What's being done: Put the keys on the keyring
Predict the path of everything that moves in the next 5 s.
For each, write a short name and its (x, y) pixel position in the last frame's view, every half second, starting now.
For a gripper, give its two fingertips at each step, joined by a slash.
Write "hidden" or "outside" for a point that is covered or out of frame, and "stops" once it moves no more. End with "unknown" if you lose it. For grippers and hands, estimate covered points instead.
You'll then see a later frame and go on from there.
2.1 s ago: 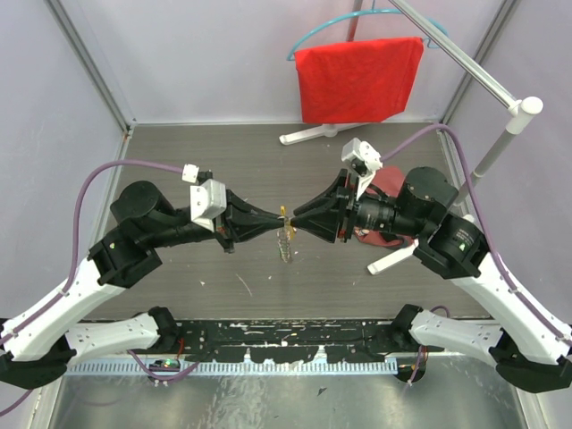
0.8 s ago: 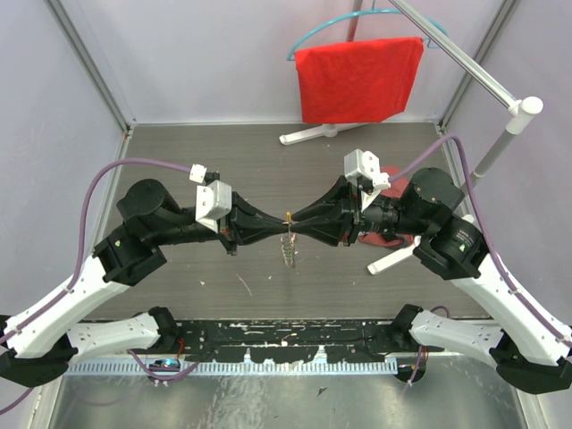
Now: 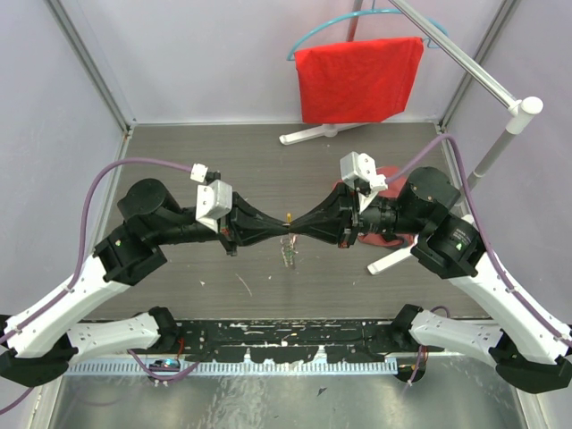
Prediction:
large keyring with yellow grip: (288, 241) (288, 246) (291, 247) (292, 247) (290, 251) (287, 247) (285, 242) (282, 234) (280, 231) stops
key with yellow tag: (293, 240) (295, 244) (296, 246) (297, 246) (296, 249) (294, 244) (290, 236) (289, 229) (288, 224) stops
key with green tag: (291, 256) (291, 259) (294, 259) (296, 261) (292, 265) (289, 263) (290, 258) (286, 251) stops
robot's left gripper: (290, 228)/(290, 228) (289, 228)/(289, 236) (287, 226)/(288, 236) (289, 234)/(289, 240) (290, 237)/(290, 237) (289, 233)/(289, 233) (285, 226)/(285, 226) (282, 217)/(282, 217) (281, 213)/(281, 213) stops
robot's right gripper: (289, 226)/(289, 226) (290, 229)/(290, 229) (292, 232)/(292, 232) (293, 232)/(293, 232) (292, 235)/(292, 235) (294, 233)/(296, 218) (296, 222)/(299, 210) (295, 214)/(299, 203) (291, 216)/(294, 207) (290, 214)/(291, 212) (289, 213)/(289, 213)

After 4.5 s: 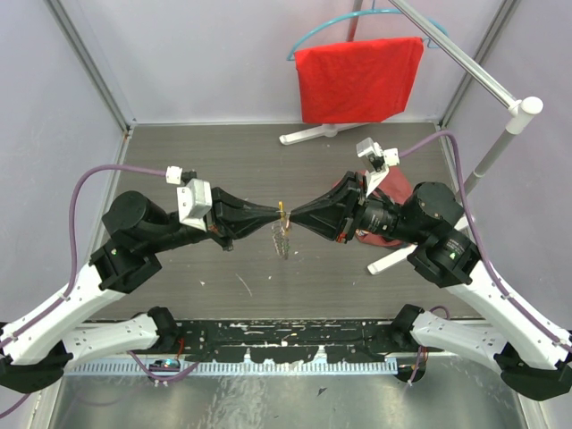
large keyring with yellow grip: (281, 231) (279, 229) (276, 229) (278, 230) (283, 236) (283, 237) (282, 238) (289, 240) (293, 245) (295, 248) (295, 249)
key with yellow tag: (287, 223) (284, 224) (283, 226) (284, 227) (288, 233) (289, 234) (288, 235) (294, 238) (297, 245) stops
key with green tag: (285, 249) (283, 248) (280, 248) (283, 250) (288, 254) (287, 253) (285, 254) (293, 255) (296, 258) (298, 261) (298, 263)
robot's left gripper: (281, 212)/(281, 212) (281, 212)/(281, 212) (281, 212)/(281, 212) (281, 212)/(281, 212) (286, 218)/(286, 218) (287, 220)/(287, 220) (287, 220)/(287, 220) (284, 217)/(285, 233) (288, 221)/(289, 237) (292, 224)/(294, 240) (296, 235)/(296, 235)
robot's right gripper: (290, 214)/(291, 212) (289, 213)/(289, 213) (285, 217)/(286, 213) (296, 215)/(299, 204) (295, 221)/(296, 209) (290, 224)/(291, 216) (288, 222)/(288, 222) (293, 225)/(293, 225) (296, 231)/(296, 231) (298, 235)/(298, 235) (298, 236)/(298, 236)

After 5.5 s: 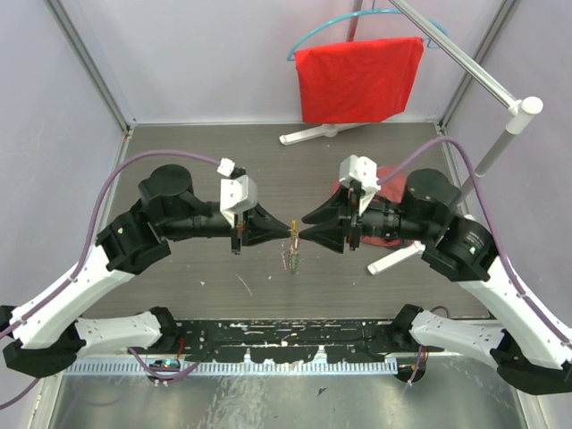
large keyring with yellow grip: (290, 247) (285, 237) (284, 232) (284, 230) (284, 230) (282, 230) (284, 230) (282, 230) (286, 233) stops
key with yellow tag: (296, 242) (291, 231) (289, 228) (290, 224) (288, 223) (287, 224) (286, 226) (284, 226) (288, 228) stops
key with green tag: (295, 262) (289, 255) (287, 249) (289, 248) (283, 247) (276, 248) (295, 247) (292, 247) (291, 255) (298, 252) (300, 249)
robot's left gripper: (291, 232)/(291, 232) (284, 221)/(284, 221) (283, 214)/(283, 214) (283, 214)/(283, 214) (283, 213)/(283, 213) (283, 213)/(283, 213) (283, 213)/(283, 213) (284, 213)/(284, 213) (286, 212)/(286, 212) stops
robot's right gripper: (300, 233)/(302, 220) (304, 218)/(308, 205) (292, 218)/(295, 208) (293, 216)/(293, 215) (293, 214)/(293, 214) (291, 214)/(291, 214) (288, 216)/(289, 214) (289, 218)/(291, 212) (308, 219)/(311, 205) (295, 220)/(297, 207) (292, 217)/(293, 210)

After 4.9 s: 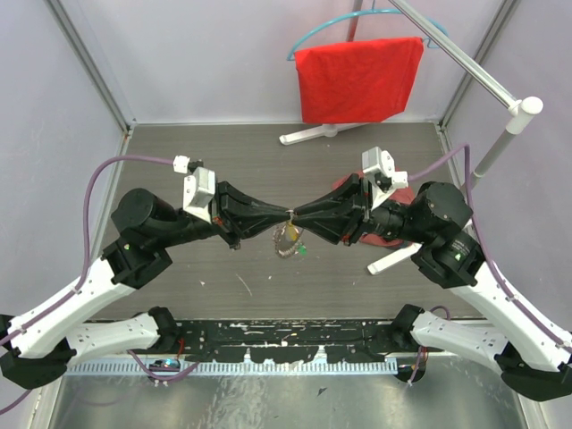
large keyring with yellow grip: (289, 232) (285, 231) (290, 244) (298, 250) (299, 253) (299, 255) (299, 255) (292, 246) (292, 240) (288, 237) (281, 240)
key with yellow tag: (292, 231) (290, 230) (294, 238) (299, 245) (301, 249) (302, 251) (301, 251) (297, 242) (296, 235) (290, 233) (285, 239)
key with green tag: (301, 249) (295, 247) (291, 262) (300, 267) (305, 269) (307, 268) (305, 268) (293, 260) (285, 260) (281, 251) (277, 248)
robot's left gripper: (290, 213)/(290, 213) (290, 213)/(290, 213) (291, 221)/(292, 232) (289, 217)/(290, 234) (300, 227)/(301, 238) (302, 231)/(302, 239) (302, 238)/(302, 238) (293, 231)/(293, 231) (291, 221)/(291, 221) (287, 219)/(287, 219) (281, 228)/(281, 228)
robot's right gripper: (293, 218)/(294, 210) (291, 215)/(291, 215) (296, 221)/(296, 221) (304, 229)/(304, 229) (303, 237)/(303, 237) (304, 239)/(304, 239) (303, 239)/(303, 239) (312, 230)/(316, 215) (303, 227)/(306, 212) (312, 221)/(323, 199) (317, 215)/(335, 192)

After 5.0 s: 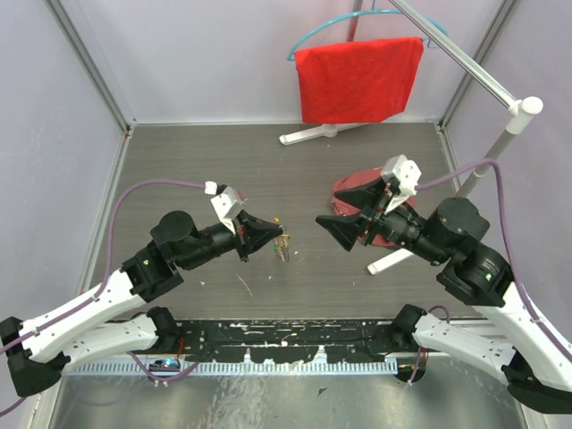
large keyring with yellow grip: (281, 240) (287, 246) (286, 243) (288, 241) (288, 241) (288, 242) (286, 242) (295, 240) (287, 248) (280, 235) (262, 229)
key with yellow tag: (284, 240) (290, 239) (290, 236) (290, 236) (288, 238) (286, 240) (288, 240) (290, 239) (298, 238) (283, 234) (264, 229)
key with green tag: (277, 248) (290, 270) (283, 264) (282, 255) (289, 253) (292, 254) (285, 254) (302, 248) (289, 273) (287, 248) hidden
robot's left gripper: (282, 228)/(282, 228) (287, 225)/(287, 225) (286, 224)/(286, 224) (288, 223)/(288, 223) (290, 226)/(290, 226) (290, 226)/(290, 226) (292, 226)/(292, 226) (294, 225)/(294, 225) (290, 228)/(290, 228) (281, 221)/(281, 221) (259, 219)/(259, 219)
robot's right gripper: (315, 216)/(331, 193) (293, 235)/(299, 213) (301, 242)/(304, 221) (294, 238)/(296, 222) (290, 234)/(290, 229) (293, 232)/(293, 232) (294, 233)/(294, 233) (297, 231)/(297, 231) (300, 234)/(301, 228) (306, 235)/(317, 205) (314, 225)/(336, 191)

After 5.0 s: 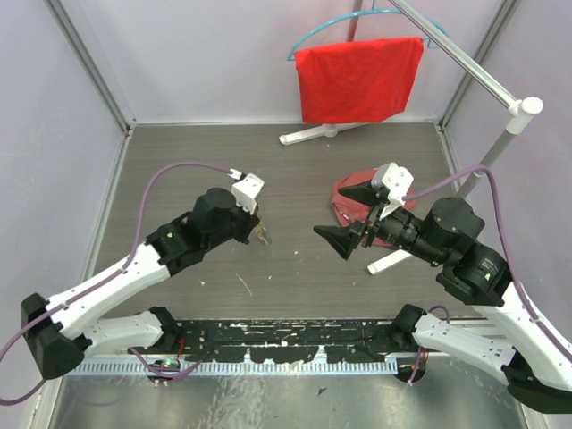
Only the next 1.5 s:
large keyring with yellow grip: (260, 229) (262, 243) (264, 257) (265, 269)
key with yellow tag: (262, 229) (275, 244) (288, 259) (299, 271)
robot's left gripper: (258, 219)/(258, 219) (274, 227)/(282, 233) (232, 193)/(261, 208) (182, 201)/(216, 207)
robot's right gripper: (314, 225)/(337, 190) (317, 221)/(342, 190) (345, 192)/(381, 180) (385, 192)/(424, 191)

